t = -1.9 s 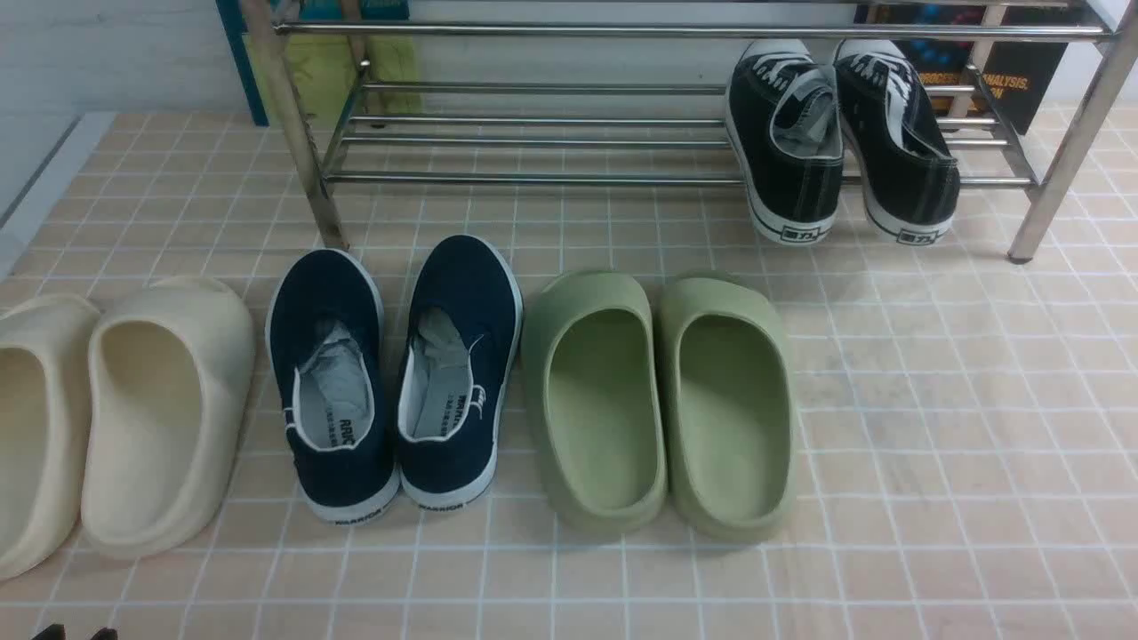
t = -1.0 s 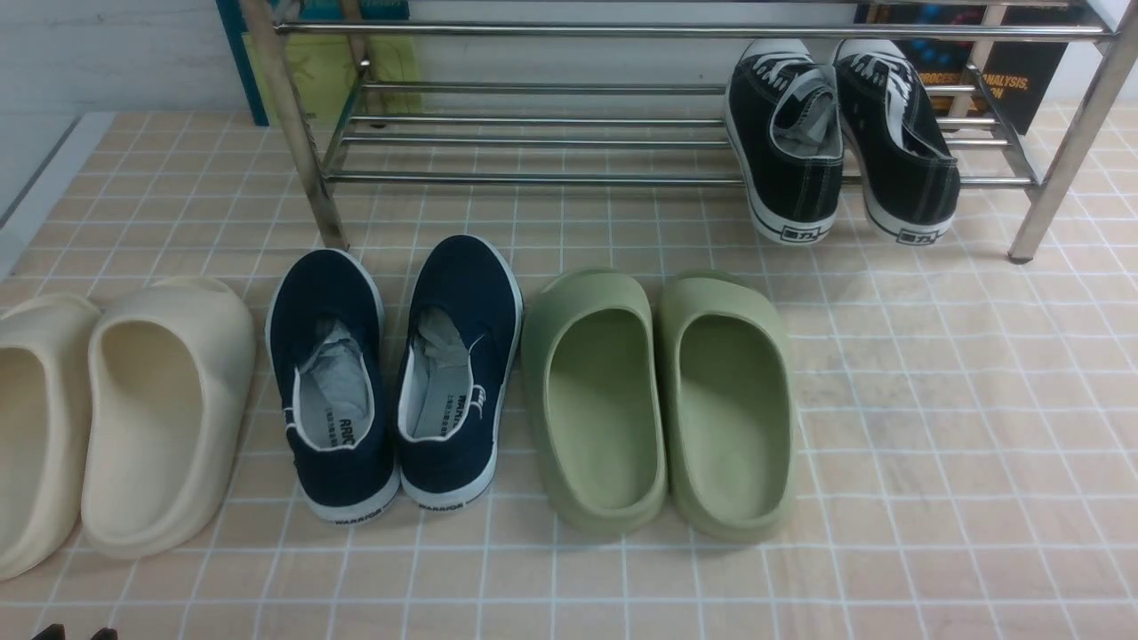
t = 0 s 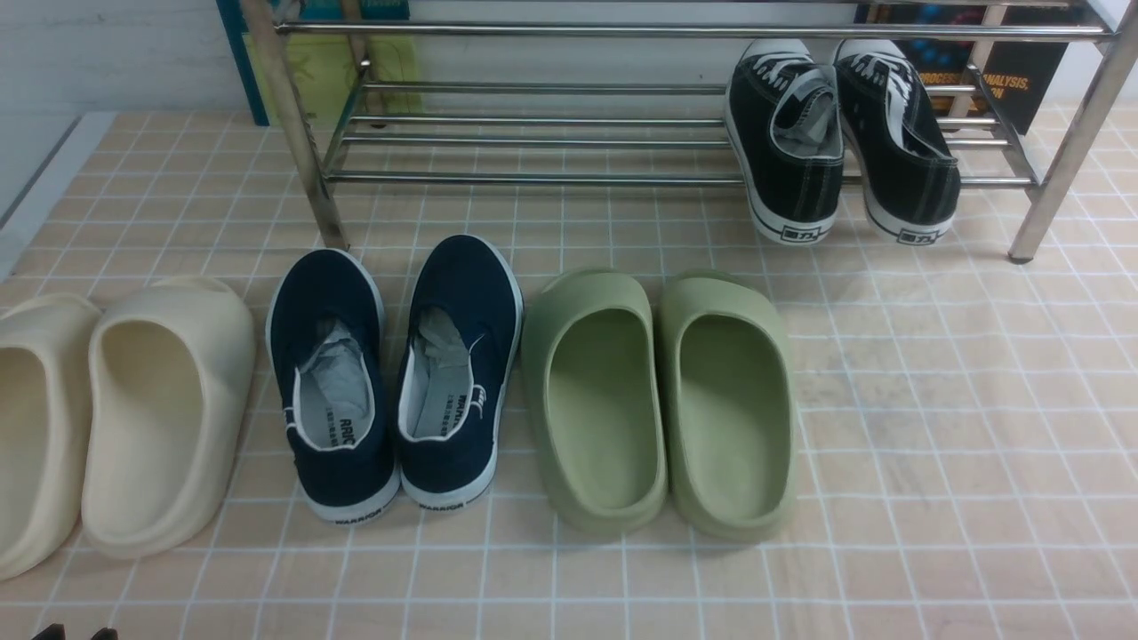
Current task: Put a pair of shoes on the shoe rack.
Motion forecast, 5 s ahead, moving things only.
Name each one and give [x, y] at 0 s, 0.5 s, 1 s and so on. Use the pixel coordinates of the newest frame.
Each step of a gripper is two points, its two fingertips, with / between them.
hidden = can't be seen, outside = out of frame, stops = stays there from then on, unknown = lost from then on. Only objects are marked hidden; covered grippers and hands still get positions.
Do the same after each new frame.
navy canvas shoe: [333, 384] [333, 384] [333, 384] [333, 384] [333, 384] [333, 384] [333, 384] [333, 384] [332, 384] [331, 384] [316, 314]
robot's left gripper: [77, 616]/[125, 623] [77, 616]/[125, 623] [77, 616]/[125, 623] [67, 594]/[117, 603] [50, 539]/[104, 549] outside outside [166, 415]/[207, 407] [308, 371]/[356, 373] [331, 391]/[349, 391] [295, 280]/[302, 281]

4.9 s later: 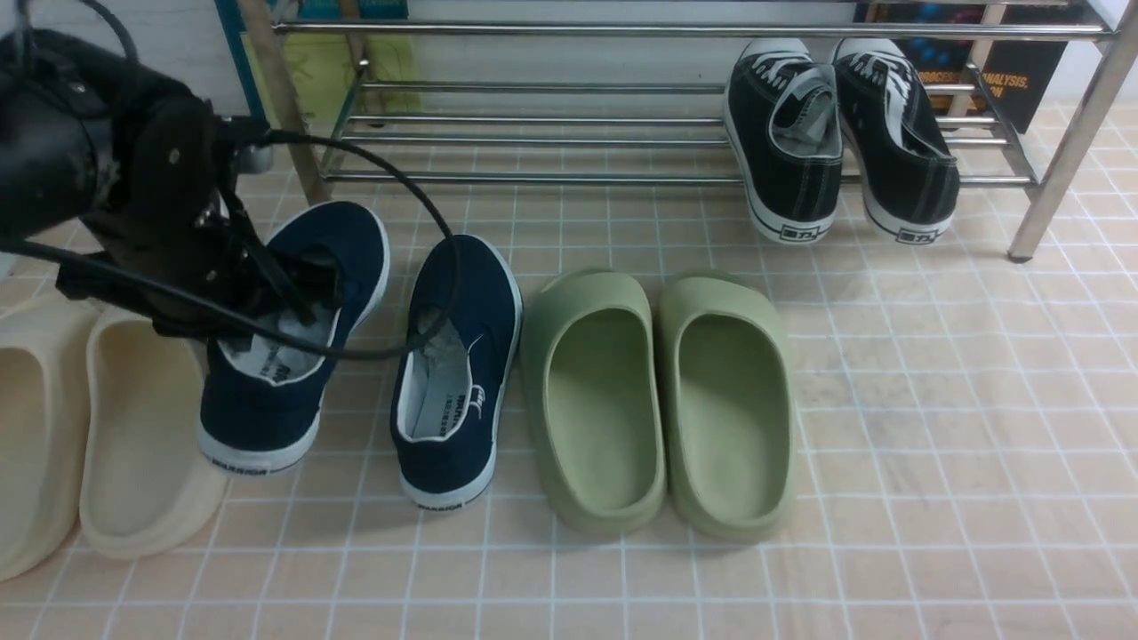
navy canvas shoe: [292, 336] [413, 226] [429, 160] [434, 127] [428, 136] stops
navy canvas shoe: [455, 372] [455, 372] [455, 372] [455, 372] [455, 372] [455, 372] [454, 372] [447, 376] [475, 304] [533, 188] [546, 157]
robot's left gripper: [289, 311]/[295, 311] [397, 193]/[402, 194] [433, 126]/[438, 126] [427, 92]/[447, 93] outside [314, 181]/[368, 192] [409, 336]/[452, 336] [434, 362]/[446, 362] [427, 307]/[432, 307] [542, 153]/[547, 152] [573, 85]/[577, 85]

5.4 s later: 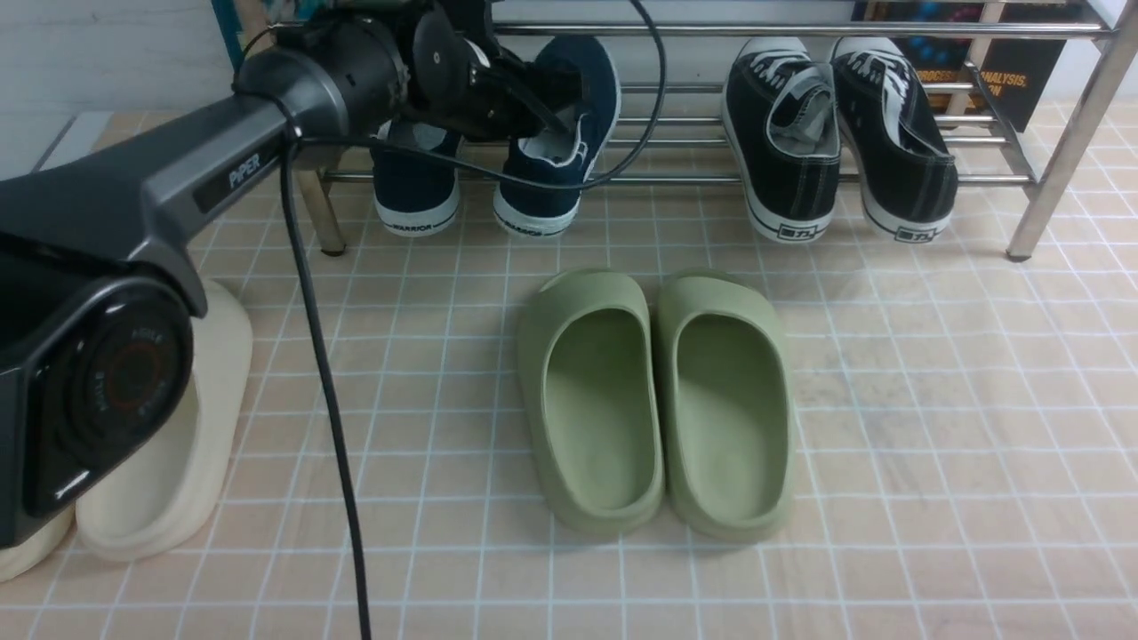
robot's left gripper: [564, 93]/[581, 91] [536, 59]/[583, 55] [549, 171]/[553, 171] [595, 187]/[596, 187] [496, 90]/[496, 90] outside [95, 302]/[100, 303] [156, 431]/[163, 432] [160, 424]/[169, 426] [160, 425]/[170, 427] [161, 605]/[174, 608]

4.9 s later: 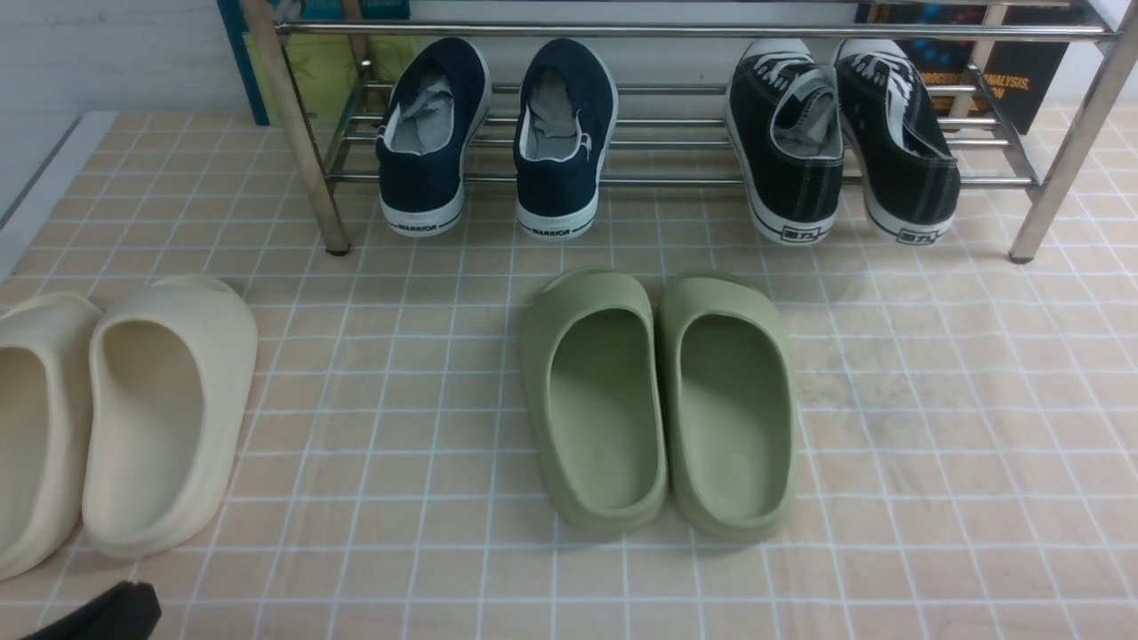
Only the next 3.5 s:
robot's left gripper: [160, 571]/[172, 573] [120, 619]/[133, 619] [119, 619]/[138, 621] [115, 620]/[135, 621] [113, 619]/[113, 619] stops

